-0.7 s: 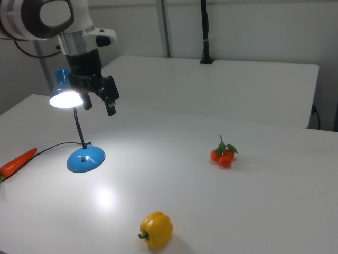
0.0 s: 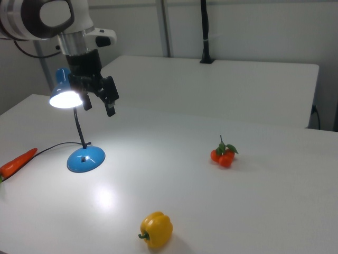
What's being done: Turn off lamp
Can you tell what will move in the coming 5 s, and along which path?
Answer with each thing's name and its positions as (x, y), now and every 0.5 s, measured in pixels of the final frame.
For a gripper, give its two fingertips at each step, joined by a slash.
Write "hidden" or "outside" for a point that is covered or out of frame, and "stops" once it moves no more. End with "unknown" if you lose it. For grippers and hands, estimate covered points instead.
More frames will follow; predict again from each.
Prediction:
gripper: (111, 115)/(91, 110) (109, 117)/(93, 113) (102, 117)/(102, 117) (100, 119)/(100, 119) (92, 131)/(92, 131) (86, 146)/(86, 146) (88, 153)/(87, 153) (86, 161)/(86, 161) stops

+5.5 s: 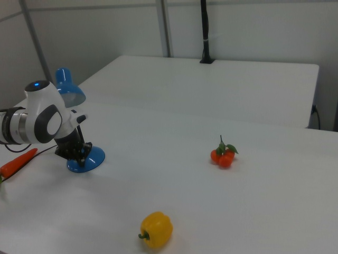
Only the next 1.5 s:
gripper: (85, 164)/(85, 164) (80, 173)/(79, 173) (82, 152)/(81, 152) (101, 123)/(99, 123)

